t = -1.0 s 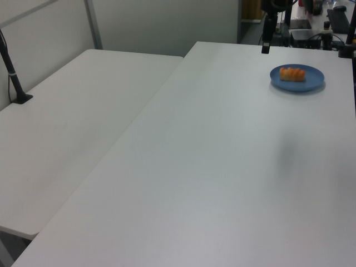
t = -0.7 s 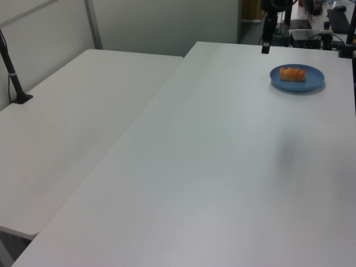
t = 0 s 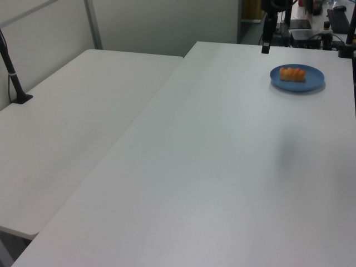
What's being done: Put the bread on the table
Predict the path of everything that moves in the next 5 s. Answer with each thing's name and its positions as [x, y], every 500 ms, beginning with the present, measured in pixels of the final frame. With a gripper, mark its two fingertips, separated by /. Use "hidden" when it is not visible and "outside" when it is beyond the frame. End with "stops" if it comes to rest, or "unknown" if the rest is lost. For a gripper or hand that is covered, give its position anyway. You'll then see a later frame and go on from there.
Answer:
golden bread roll: [293, 75] [293, 75] [293, 75] [293, 75] [293, 75] [293, 75] [293, 75] [293, 74] [293, 74] [293, 74] [295, 61]
gripper: [268, 44]/[265, 54] [269, 38]/[265, 48] [274, 23]/[268, 31] [284, 22]/[281, 30] [295, 32]/[293, 40] [290, 52]/[288, 61] [292, 63]/[290, 72] [294, 71]/[293, 80] [295, 76]/[294, 79] [296, 76]/[295, 79] [298, 64]/[298, 67]

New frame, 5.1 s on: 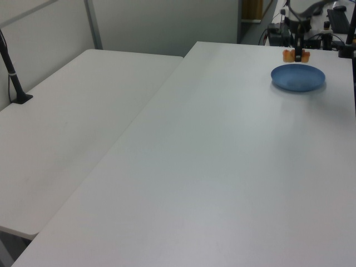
golden bread roll: [296, 56] [300, 46] [302, 68] [314, 115] [300, 173] [287, 207] [284, 210] stops
gripper: [298, 60]/[298, 62] [302, 50]/[303, 52] [305, 70]/[308, 72] [319, 113]/[323, 117] [303, 175]/[306, 182] [292, 208]/[294, 216] [287, 209]/[289, 221] [286, 203]/[290, 224] [289, 182]/[293, 206] [290, 111]/[289, 131] [285, 57]/[280, 70]

